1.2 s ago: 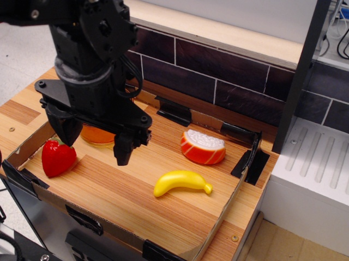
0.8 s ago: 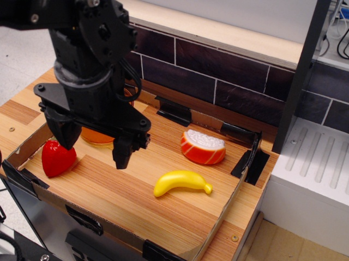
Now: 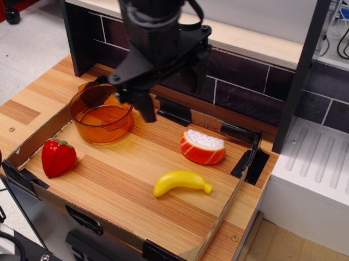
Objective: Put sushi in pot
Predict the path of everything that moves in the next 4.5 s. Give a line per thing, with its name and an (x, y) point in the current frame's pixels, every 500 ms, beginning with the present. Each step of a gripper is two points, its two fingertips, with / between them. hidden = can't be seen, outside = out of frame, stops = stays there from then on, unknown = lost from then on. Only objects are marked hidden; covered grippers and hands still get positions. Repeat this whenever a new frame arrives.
salmon sushi: (203, 147) (203, 147) (203, 147) (203, 148) (204, 148) (162, 125) (119, 102) (87, 87) (100, 98) (105, 110)
black gripper: (151, 121)/(198, 94) (176, 126)/(206, 97) (189, 143)/(213, 118) (193, 156)/(215, 132) (197, 161)/(215, 139) (153, 138)/(174, 117) (109, 115)/(132, 95) (77, 99)/(101, 80) (91, 110)/(114, 91) (93, 118)/(120, 100)

